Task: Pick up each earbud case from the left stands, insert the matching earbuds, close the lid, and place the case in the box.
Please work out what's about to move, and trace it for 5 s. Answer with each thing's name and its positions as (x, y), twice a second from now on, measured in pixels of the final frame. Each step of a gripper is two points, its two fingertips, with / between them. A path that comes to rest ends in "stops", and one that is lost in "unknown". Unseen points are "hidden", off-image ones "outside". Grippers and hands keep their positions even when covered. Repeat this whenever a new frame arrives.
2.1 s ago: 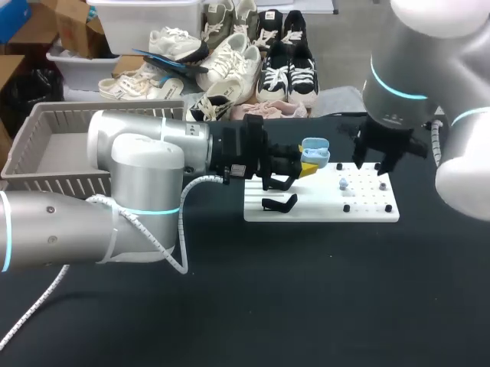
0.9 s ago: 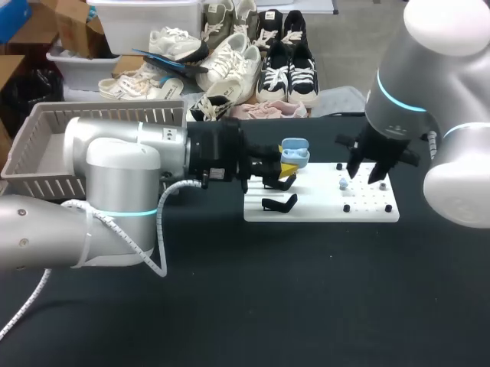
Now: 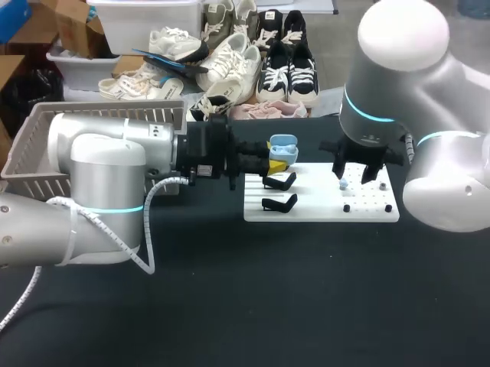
light blue earbud: (344, 183) (344, 183) (344, 183) (344, 183) (344, 183) (344, 183) (353, 181) (374, 185) (351, 167) hidden hidden
robot's right gripper: (344, 176)/(363, 179) (338, 184)/(355, 189) (338, 181)/(354, 187) (338, 181)/(353, 187) (339, 183)/(349, 188) (340, 183)/(346, 185) (354, 179)/(360, 183) (371, 185)/(378, 187) (346, 165)/(354, 164) (305, 138)/(311, 136) (289, 134)/(295, 132)

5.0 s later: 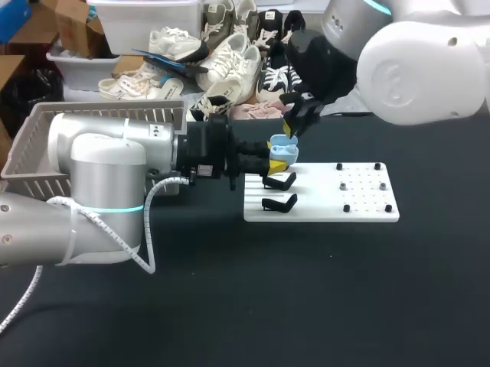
robot's right gripper: (289, 134)/(295, 132) (276, 144)/(282, 142) (276, 145)/(282, 144) (277, 143)/(283, 141) (278, 144)/(284, 143) (279, 144)/(285, 142) (278, 142)/(285, 140) (277, 139)/(283, 138) (279, 143)/(285, 141) (279, 144)/(285, 143) (276, 146)/(282, 145)

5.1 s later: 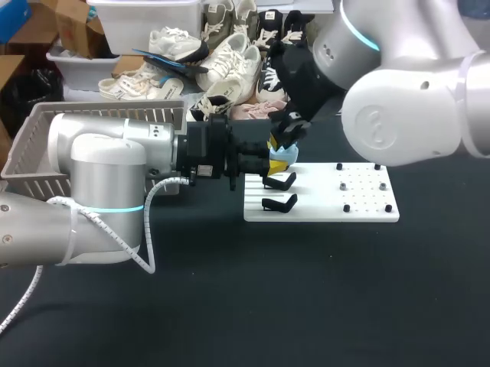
robot's right gripper: (276, 147)/(282, 145) (275, 146)/(281, 144) (276, 148)/(282, 146) (276, 150)/(283, 148) (277, 149)/(283, 147) (278, 148)/(284, 146) (277, 147)/(284, 145) (276, 146)/(286, 143) (275, 137)/(285, 133) (287, 125)/(298, 122) (283, 129)/(293, 127)

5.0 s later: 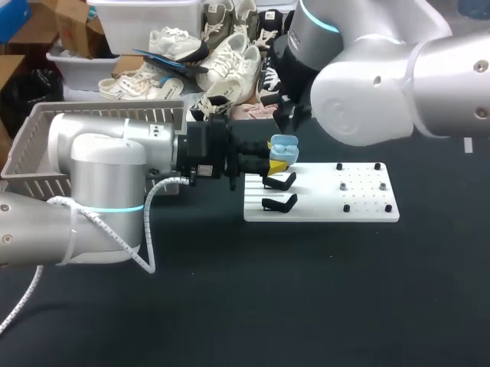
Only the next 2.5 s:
light blue earbud case: (284, 150) (284, 153) (284, 154) (255, 137) (191, 129) (149, 130)
robot's left gripper: (283, 153)/(285, 164) (283, 154)/(285, 164) (283, 154)/(285, 164) (262, 139)/(264, 149) (183, 125)/(187, 134) (141, 142)/(145, 150)
robot's right gripper: (283, 129)/(293, 127) (284, 136)/(294, 133) (299, 125)/(311, 124) (321, 148)/(332, 150) (320, 147)/(331, 149) (304, 152)/(315, 154)

